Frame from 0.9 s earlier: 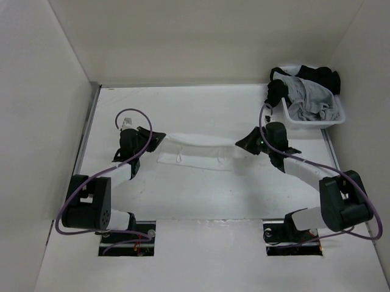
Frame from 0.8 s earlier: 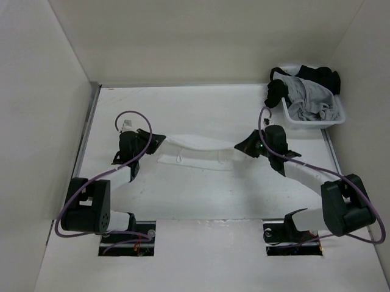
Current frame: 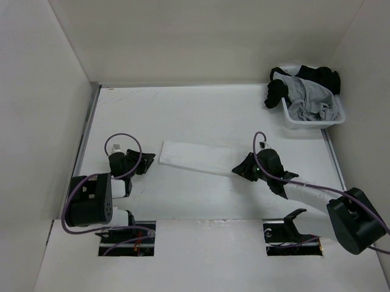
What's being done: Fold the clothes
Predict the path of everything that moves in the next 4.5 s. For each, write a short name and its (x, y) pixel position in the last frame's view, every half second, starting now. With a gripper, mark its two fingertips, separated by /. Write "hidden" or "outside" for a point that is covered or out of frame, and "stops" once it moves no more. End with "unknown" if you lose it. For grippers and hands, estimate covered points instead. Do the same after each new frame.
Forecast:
white tank top: (200, 158) (201, 159) (212, 159) (209, 156) (206, 157) (204, 158) stops
robot's left gripper: (152, 158)/(154, 154) (174, 147)/(176, 145) (180, 151)/(182, 150) (181, 151)/(184, 150) (170, 151)/(173, 149) (197, 160)/(200, 159) (186, 162)/(189, 160) (184, 163)/(187, 161) (168, 151)/(174, 148) (170, 159)/(177, 156)
robot's right gripper: (232, 170)/(235, 171) (228, 164)/(232, 166) (244, 158)/(244, 158) (221, 147)/(221, 147) (190, 158)/(196, 157) (201, 149)/(201, 149) (195, 148)/(195, 148) (193, 139)/(193, 140) (219, 116)/(219, 116) (242, 138)/(242, 138)

